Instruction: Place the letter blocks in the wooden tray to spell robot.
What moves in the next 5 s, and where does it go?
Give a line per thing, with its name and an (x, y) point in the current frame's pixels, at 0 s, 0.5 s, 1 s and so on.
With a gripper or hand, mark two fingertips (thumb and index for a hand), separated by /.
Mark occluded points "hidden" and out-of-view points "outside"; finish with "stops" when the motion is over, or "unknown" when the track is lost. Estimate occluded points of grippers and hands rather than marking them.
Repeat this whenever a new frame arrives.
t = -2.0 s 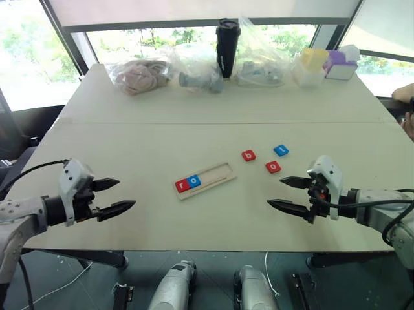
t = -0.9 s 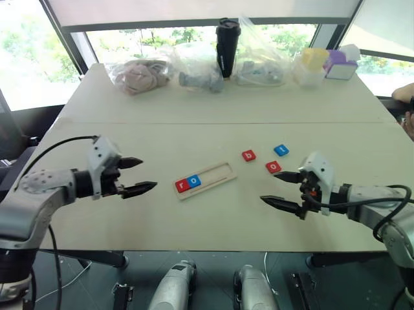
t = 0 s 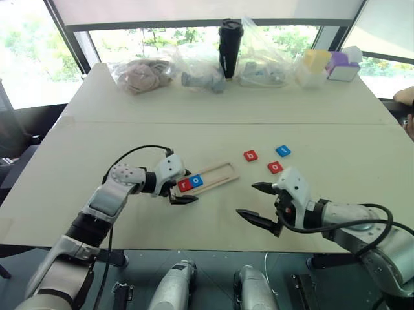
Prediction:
wooden tray: (207, 180) (207, 177) (207, 177) (210, 177) (206, 175) (204, 175) (203, 175) (201, 175) stops
red letter r block: (185, 185) (187, 177) (186, 174) (189, 174) (185, 172) (183, 171) stops
blue letter o block: (196, 181) (200, 175) (200, 174) (202, 174) (198, 172) (196, 172) (195, 172) stops
red letter b block: (250, 156) (248, 155) (250, 156) (250, 156) (246, 154) (244, 153) (244, 152) (253, 167) (262, 182) (264, 185) (265, 185)
red letter o block: (275, 167) (273, 167) (274, 167) (274, 167) hidden hidden hidden hidden (263, 163) stops
blue letter t block: (283, 150) (281, 150) (282, 151) (282, 151) (277, 149) (276, 148) hidden hidden (270, 147) stops
left gripper: (192, 174)/(199, 198) (191, 168)/(195, 190) (192, 164)/(192, 187) (195, 162)/(194, 187) (181, 159)/(185, 183) (170, 156)/(179, 181) (165, 152)/(177, 179) (172, 154)/(183, 180) (178, 155)/(188, 182) (178, 159)/(186, 187) (176, 166)/(183, 196)
right gripper: (251, 185)/(235, 210) (254, 185)/(239, 209) (256, 183)/(240, 206) (256, 181)/(240, 203) (253, 167)/(238, 184) (250, 156)/(237, 167) (249, 148)/(239, 154) (259, 161)/(244, 165) (270, 174)/(249, 177) (271, 175)/(251, 183) (267, 175)/(254, 192)
human hand: (413, 118)/(409, 115) (411, 117)/(406, 114) (412, 117)/(407, 115) (413, 118)/(408, 116) (407, 114)/(400, 112) (404, 113)/(397, 110) (403, 112)/(397, 109) (400, 110)/(394, 108) stops

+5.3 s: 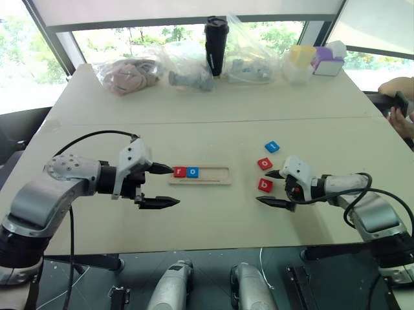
red letter r block: (180, 172) (177, 172) (176, 171) (175, 171) (172, 171) stops
blue letter o block: (192, 172) (190, 172) (189, 171) (188, 171) (185, 171) (183, 171) stops
red letter b block: (265, 185) (256, 178) (224, 170) (204, 170) (198, 171) (196, 171) stops
red letter o block: (265, 163) (262, 163) hidden hidden hidden hidden hidden hidden (257, 161) (258, 160) (259, 173)
blue letter t block: (272, 147) (269, 146) hidden hidden hidden hidden hidden hidden (265, 145) stops
left gripper: (175, 170)/(180, 201) (171, 170)/(177, 199) (157, 169)/(165, 196) (149, 168)/(159, 194) (148, 168)/(160, 193) (147, 167)/(159, 192) (149, 165)/(161, 190) (162, 162)/(174, 187) (176, 159)/(187, 185) (174, 161)/(185, 186) (176, 162)/(187, 188)
right gripper: (265, 174)/(256, 198) (257, 171)/(252, 186) (226, 164)/(223, 176) (204, 163)/(202, 175) (198, 163)/(196, 177) (196, 161)/(194, 180) (201, 157)/(197, 180) (232, 152)/(222, 171) (263, 146)/(246, 163) (258, 152)/(250, 165) (261, 168)/(254, 177)
human hand: (398, 109)/(392, 107) (394, 107)/(387, 105) (391, 107)/(385, 104) (389, 106)/(383, 104) (386, 105)/(380, 103) (387, 106)/(381, 104) (388, 106)/(381, 104) (388, 107)/(381, 105) (388, 107)/(382, 105) (387, 106)/(380, 104) (385, 106)/(378, 104)

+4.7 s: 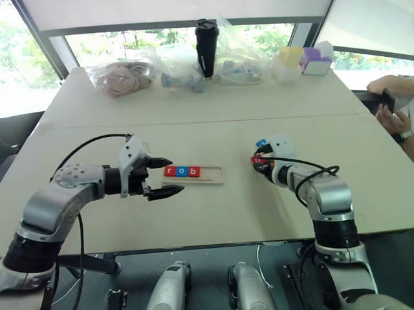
red letter o block: (258, 160) (260, 182) (254, 183) (255, 183) (255, 183) (254, 180) (217, 165) (207, 169) (201, 170) stops
left gripper: (173, 162)/(184, 187) (179, 162)/(189, 189) (180, 162)/(190, 187) (179, 165)/(188, 192) (177, 171)/(185, 201) (174, 171)/(181, 202) (159, 163)/(168, 191) (156, 163)/(166, 189) (157, 165)/(168, 191) stops
right gripper: (256, 153)/(253, 165) (265, 178)/(254, 185) (265, 174)/(251, 188) (269, 168)/(258, 195) (256, 171)/(257, 198) (251, 173)/(252, 188) (215, 158)/(212, 171) (205, 163)/(202, 175) (200, 163)/(198, 176) (201, 163)/(199, 176) (201, 158)/(198, 173)

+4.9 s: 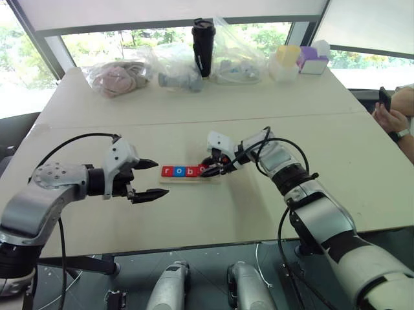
blue letter t block: hidden hidden hidden hidden (261, 145) (259, 144) (260, 144) (268, 139) (255, 161) (238, 183) (235, 186)
left gripper: (159, 164)/(169, 191) (159, 164)/(170, 190) (161, 162)/(172, 189) (163, 162)/(174, 189) (163, 164)/(174, 190) (172, 160)/(183, 188) (177, 160)/(187, 187) (175, 161)/(185, 188) (176, 161)/(186, 188) (177, 159)/(187, 186) (175, 161)/(183, 189)
right gripper: (201, 163)/(199, 176) (200, 141)/(195, 163) (218, 139)/(207, 159) (216, 144)/(207, 164) (234, 123)/(220, 142) (262, 122)/(244, 135) (268, 135)/(253, 143) (271, 134)/(259, 139) (259, 157)/(247, 160) (251, 174)/(231, 177) (255, 175)/(238, 190)

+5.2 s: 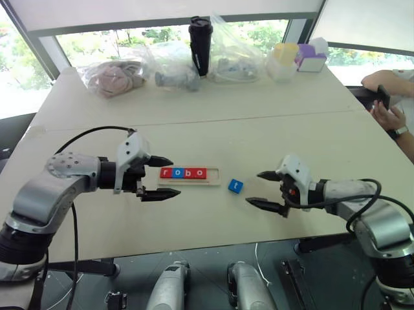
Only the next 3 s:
blue letter t block: (235, 186) (237, 186) (237, 185) (227, 179) (217, 174) (213, 172) (210, 171)
left gripper: (174, 163)/(181, 192) (176, 167)/(183, 197) (177, 168)/(184, 197) (170, 167)/(179, 196) (166, 167)/(175, 195) stops
right gripper: (257, 175)/(245, 199) (243, 177)/(232, 198) (241, 181)/(235, 192) (231, 174)/(227, 186) (221, 168)/(219, 181) (216, 166)/(215, 179) (213, 165)/(212, 178)

